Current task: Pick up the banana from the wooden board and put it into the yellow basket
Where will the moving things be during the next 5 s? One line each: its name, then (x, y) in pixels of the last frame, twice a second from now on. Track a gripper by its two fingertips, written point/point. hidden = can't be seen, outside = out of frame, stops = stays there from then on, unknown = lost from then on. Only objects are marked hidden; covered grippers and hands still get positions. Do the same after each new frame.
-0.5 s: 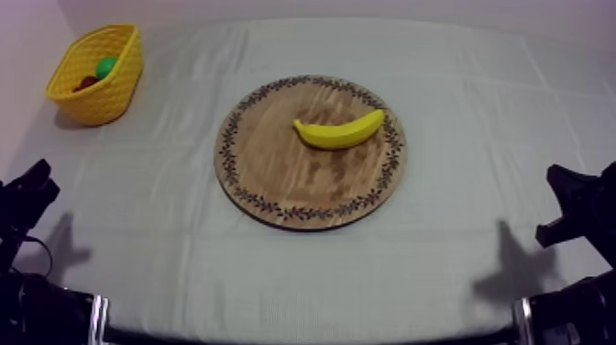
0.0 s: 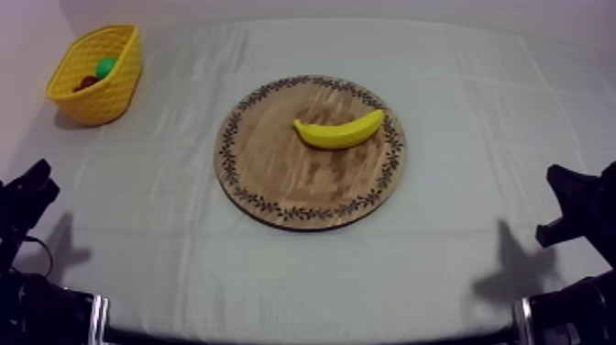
left gripper: (56, 190)/(44, 161) (55, 189)/(44, 161) (54, 187)/(44, 161) (50, 162)/(49, 132) (71, 116)/(84, 86) (134, 48)/(160, 25) (219, 61)/(243, 34) (292, 98)/(308, 68) (319, 119)/(332, 88) (327, 140)/(338, 110) (335, 161)/(345, 132)

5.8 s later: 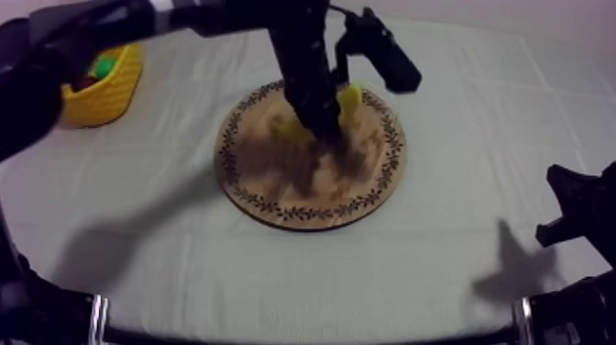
yellow banana: (320, 119) (184, 35) (110, 8) (76, 20) (79, 55) (99, 78) stops
green toy fruit: (107, 68) (107, 68) (107, 68) (107, 68) (108, 66) (115, 60) stops
left gripper: (329, 143)/(333, 113) outside outside (66, 30)/(72, 10) (69, 42)/(69, 17) (56, 34)/(54, 15) outside outside (7, 138)/(12, 80) (28, 161)/(27, 108) (54, 190)/(47, 143)

